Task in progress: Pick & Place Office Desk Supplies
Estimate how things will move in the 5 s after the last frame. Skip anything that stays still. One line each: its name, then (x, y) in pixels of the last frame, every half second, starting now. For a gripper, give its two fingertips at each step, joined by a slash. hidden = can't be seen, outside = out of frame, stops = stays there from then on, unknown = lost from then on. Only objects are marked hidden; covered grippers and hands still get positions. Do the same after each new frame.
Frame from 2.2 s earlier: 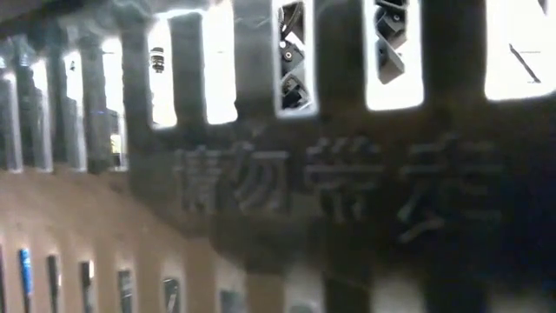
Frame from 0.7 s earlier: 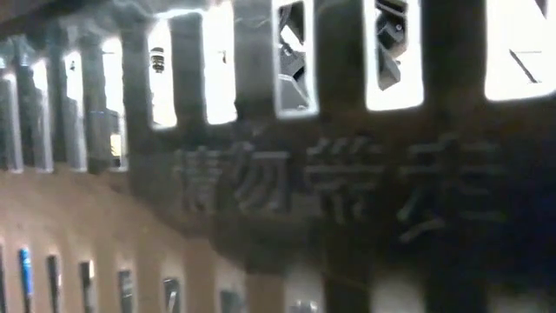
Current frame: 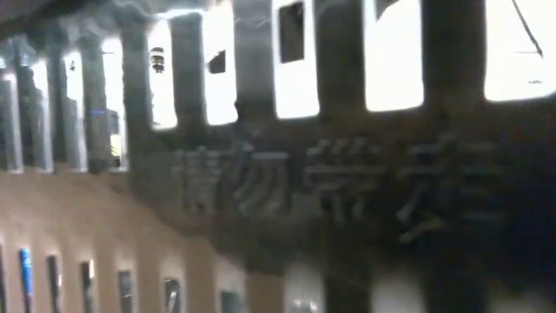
green and yellow box: hidden hidden hidden hidden hidden hidden hidden hidden (436, 69) (267, 80) (217, 89)
right gripper: (207, 64)/(252, 70) outside outside outside outside outside outside outside (452, 29)/(466, 28) (295, 52)/(308, 54) (243, 70)/(255, 75)

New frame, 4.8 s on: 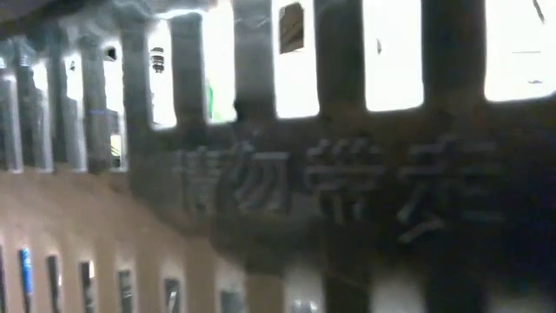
right gripper: (243, 65)/(256, 70) (242, 78)/(254, 83) (224, 90)/(248, 96) (213, 109)/(237, 121) (208, 95)/(219, 113) (245, 125)/(258, 137) (252, 140)/(265, 149) (252, 143)/(265, 152) (249, 143)/(262, 152) (248, 143)/(261, 152) (245, 141)/(259, 151)

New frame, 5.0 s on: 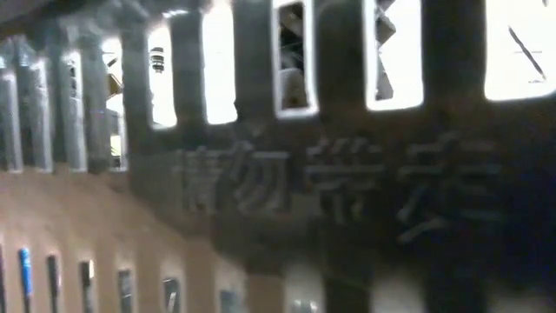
yellow glue bottle: (114, 85) (114, 91) (115, 96) (116, 103) (157, 102) (161, 109) (161, 110) (161, 110) (161, 111) hidden hidden
right gripper: (248, 143)/(261, 152) (213, 103)/(236, 128) (217, 111)/(243, 130) (242, 137)/(260, 147) (251, 147)/(269, 156) (236, 130)/(255, 142) (220, 102)/(248, 130) (232, 108)/(253, 132) (247, 137)/(264, 147) (280, 151)/(297, 160) (337, 109)/(355, 109)

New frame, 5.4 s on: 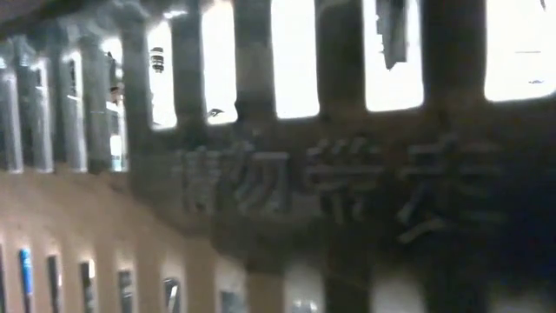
right gripper: (388, 70)/(407, 61) (387, 85)/(417, 92) (398, 101)/(433, 119) (432, 104)/(453, 114) (379, 77)/(400, 79) (334, 105)/(352, 111) (281, 74)/(302, 74) (281, 90)/(301, 96) (280, 106)/(300, 117) (274, 102)/(294, 114) (278, 90)/(296, 104)

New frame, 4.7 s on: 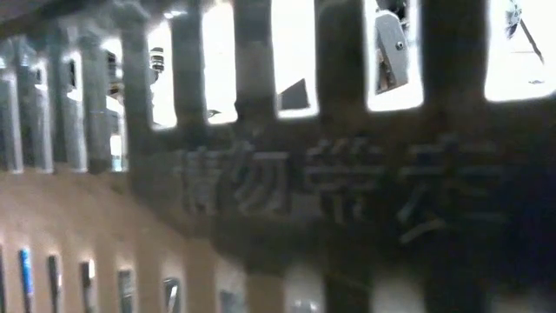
right gripper: (271, 100)/(291, 113) (277, 94)/(296, 107) (288, 105)/(306, 119) (279, 108)/(298, 118) (358, 88)/(382, 85) (375, 100)/(397, 106) (382, 130)/(407, 136) (384, 156)/(410, 161) (382, 176)/(408, 180) (382, 187)/(408, 191) (386, 171)/(412, 176)

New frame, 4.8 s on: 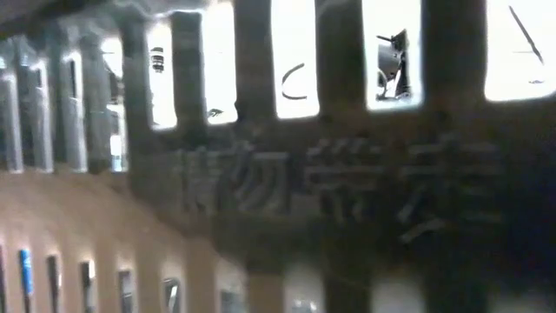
right gripper: (382, 187)/(408, 191) (391, 148)/(417, 152) (410, 104)/(434, 107) (428, 61)/(451, 62) (438, 32)/(459, 32) (410, 59)/(432, 59) (383, 87)/(404, 87) (362, 108)/(384, 108) (371, 103)/(394, 103) (380, 99)/(403, 97) (380, 99)/(403, 97)

